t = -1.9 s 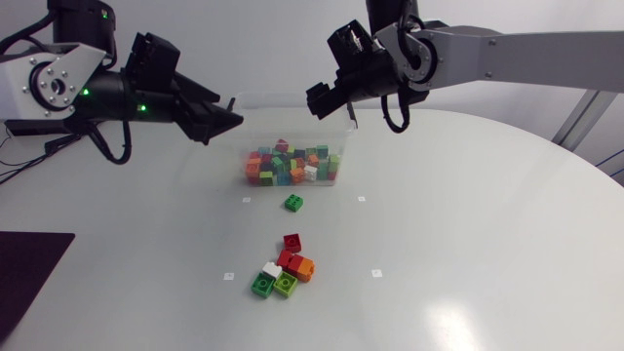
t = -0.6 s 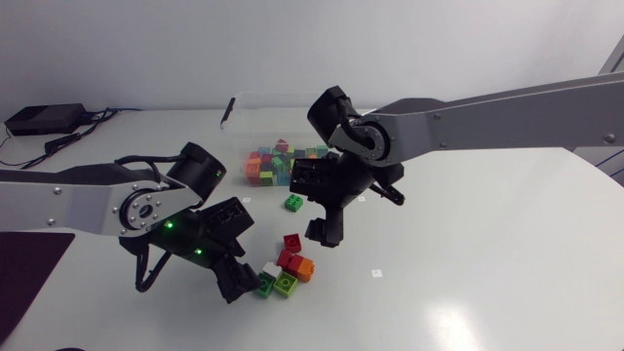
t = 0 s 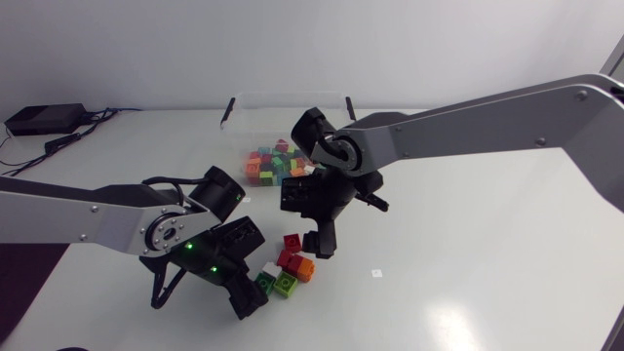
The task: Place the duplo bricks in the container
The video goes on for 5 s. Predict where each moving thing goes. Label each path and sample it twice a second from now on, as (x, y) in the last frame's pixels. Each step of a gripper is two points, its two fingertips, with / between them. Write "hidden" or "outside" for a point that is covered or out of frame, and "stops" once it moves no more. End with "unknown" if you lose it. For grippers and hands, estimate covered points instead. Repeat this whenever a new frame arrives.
dark green duplo brick: (264, 284) (265, 281) (266, 279) (260, 278) (245, 266) (237, 188) (247, 136) (256, 119) (265, 102) (277, 162) (278, 161)
red duplo brick: (293, 243) (293, 243) (293, 244) (296, 239) (302, 218) (306, 176) (311, 127) (313, 114) (315, 100) (306, 149) (300, 153)
robot's left gripper: (246, 276)/(266, 309) (246, 278)/(266, 307) (248, 274)/(267, 301) (253, 276)/(264, 291) (237, 280)/(246, 291) (232, 184)/(241, 193) (246, 135)/(255, 142) (262, 110)/(271, 116) (264, 100)/(273, 105) (252, 95)/(275, 107) (231, 114)/(253, 139)
robot's right gripper: (305, 257)/(304, 221) (298, 261)/(298, 228) (291, 258)/(291, 235) (292, 256)/(291, 245) (300, 228)/(301, 216) (302, 184)/(305, 174) (306, 128)/(313, 119) (311, 96)/(320, 90) (311, 102)/(319, 96) (307, 109)/(328, 94) (315, 112)/(341, 91)

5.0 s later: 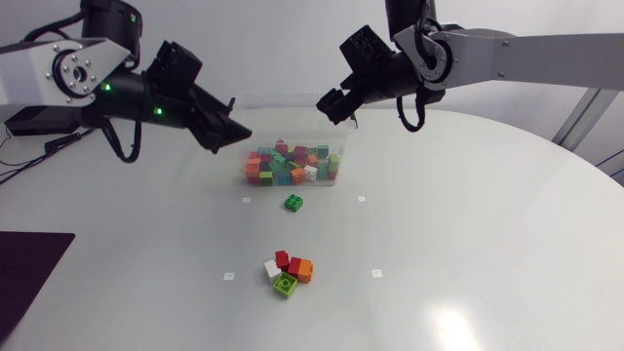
white duplo brick: (273, 270) (273, 270) (273, 270) (273, 270) (273, 267) (271, 255) (265, 245) (254, 240) (244, 235) stops
red and orange duplo stack: (300, 269) (300, 269) (300, 269) (300, 269) (301, 269) (305, 267) (306, 268) (309, 266) (312, 264) (323, 259) (335, 253)
lime green duplo brick: (285, 285) (285, 285) (285, 285) (286, 284) (287, 282) (290, 280) (290, 279) (294, 277) (298, 275) (309, 266) (320, 258)
robot's left gripper: (231, 114)/(253, 139) (237, 197)/(249, 231) (253, 241)/(258, 281) (261, 254)/(267, 293) (267, 253)/(275, 290) (266, 244)/(276, 273) (274, 246)/(279, 266) (267, 240)/(271, 253) (249, 236)/(253, 248) stops
robot's right gripper: (315, 112)/(341, 91) (310, 168)/(333, 142) (302, 221)/(321, 190) (299, 247)/(315, 213) (297, 266)/(311, 231) (304, 282)/(319, 249) (293, 266)/(317, 240) (295, 273)/(317, 251) (302, 270)/(320, 253) (313, 258)/(331, 244) (326, 259)/(345, 246)

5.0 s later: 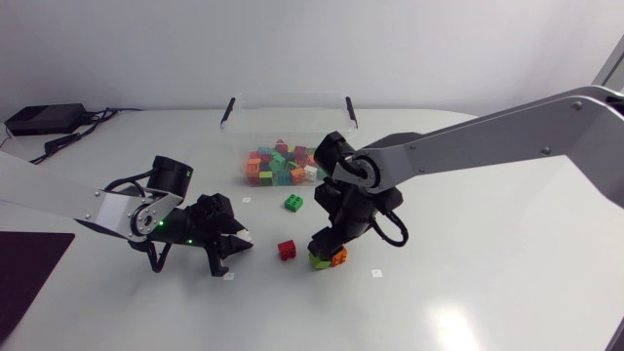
white duplo brick: (243, 238) (243, 239) (245, 230) (248, 190) (252, 150) (256, 115) (260, 113) (262, 147) stops
red and orange duplo stack: (335, 253) (338, 252) (338, 245) (336, 207) (334, 168) (331, 133) (326, 111) (323, 105) (316, 120) (307, 156) (307, 156)
robot's left gripper: (248, 238)/(252, 251) (248, 239)/(251, 252) (250, 238)/(254, 251) (243, 235)/(246, 248) (249, 159)/(254, 169) (258, 108)/(266, 115) (261, 101)/(271, 106) (245, 97)/(268, 115) (261, 175)/(275, 210) (278, 224)/(284, 261) (280, 239)/(285, 273)
robot's right gripper: (326, 259)/(345, 246) (329, 252)/(347, 239) (330, 258)/(340, 251) (338, 235)/(349, 228) (329, 183)/(340, 178) (322, 135)/(334, 131) (318, 111)/(329, 107) (314, 109)/(324, 106) (309, 110)/(328, 105) (311, 102)/(339, 95) (324, 128)/(357, 116)

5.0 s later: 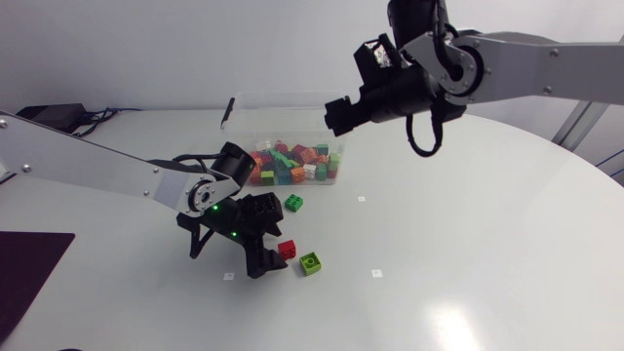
red duplo brick: (287, 251) (288, 249) (285, 242) (283, 241) (283, 240) (283, 240) (283, 241) (276, 237) (252, 219) (229, 202) (233, 144)
robot's left gripper: (280, 239)/(285, 273) (289, 245)/(293, 263) (284, 240)/(287, 252) (260, 213)/(264, 225) (274, 224)/(280, 258) (284, 232)/(287, 266) (287, 236)/(289, 258) (280, 243)/(280, 252) (255, 226)/(256, 235) (233, 206)/(236, 215) (230, 154)/(234, 162)
robot's right gripper: (324, 128)/(357, 116) (338, 176)/(372, 159) (315, 240)/(345, 218) (308, 264)/(335, 241) (309, 261)/(336, 240) (326, 244)/(355, 225) (324, 250)/(354, 229) (317, 264)/(346, 242) (300, 274)/(327, 250) (303, 275)/(322, 258) (314, 259)/(324, 251)

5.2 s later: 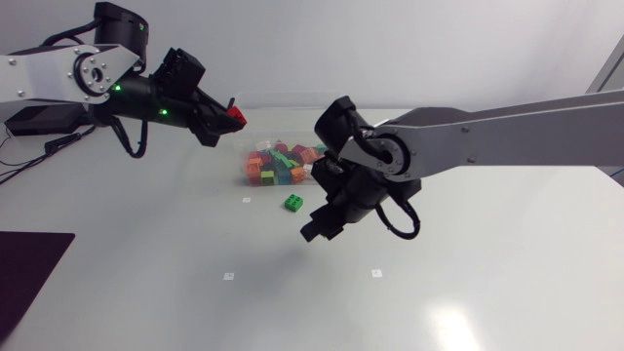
red duplo brick: (235, 117) (248, 105) (256, 152) (255, 158) (255, 158) (255, 158) hidden hidden hidden (255, 158) (255, 158)
lime green duplo brick: hidden (331, 176) (329, 142) (319, 117) (313, 129) (310, 158) (310, 166) (311, 172) stops
bright green duplo brick: (293, 203) (293, 203) (293, 203) (293, 203) (294, 203) (294, 203) (295, 203) (296, 203) (293, 191) (278, 145) (274, 106)
robot's left gripper: (239, 124)/(244, 130) (251, 108)/(258, 113) (243, 107)/(264, 125) (255, 156)/(273, 184) (279, 183)/(294, 211) (280, 194)/(300, 217) (278, 199)/(303, 217) (286, 204)/(299, 213) (286, 198)/(295, 204) (270, 156)/(280, 163) (266, 103)/(276, 109)
robot's right gripper: (322, 237)/(333, 229) (325, 192)/(337, 186) (323, 142)/(336, 138) (312, 121)/(324, 117) (308, 111)/(320, 108) (301, 107)/(327, 102) (311, 110)/(341, 104) (334, 117)/(367, 109) (360, 143)/(395, 135) (368, 153)/(403, 145) (369, 171)/(403, 160)

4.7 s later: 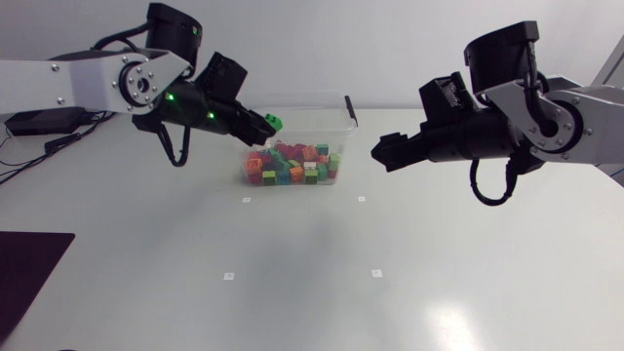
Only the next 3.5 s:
bright green duplo brick: (272, 124) (275, 98) (266, 157) stops
robot's left gripper: (265, 130)/(275, 137) (268, 105)/(278, 110) (257, 99)/(281, 111) (212, 68)/(246, 84) (168, 77)/(208, 95) (128, 96)/(175, 115) (95, 132)/(149, 152) (73, 168)/(132, 186)
robot's right gripper: (369, 159)/(403, 150) (370, 173)/(405, 161) (371, 173)/(407, 158) (391, 163)/(432, 147) (425, 165)/(471, 149) (453, 175)/(504, 158) (480, 187)/(539, 169) (499, 205)/(563, 188)

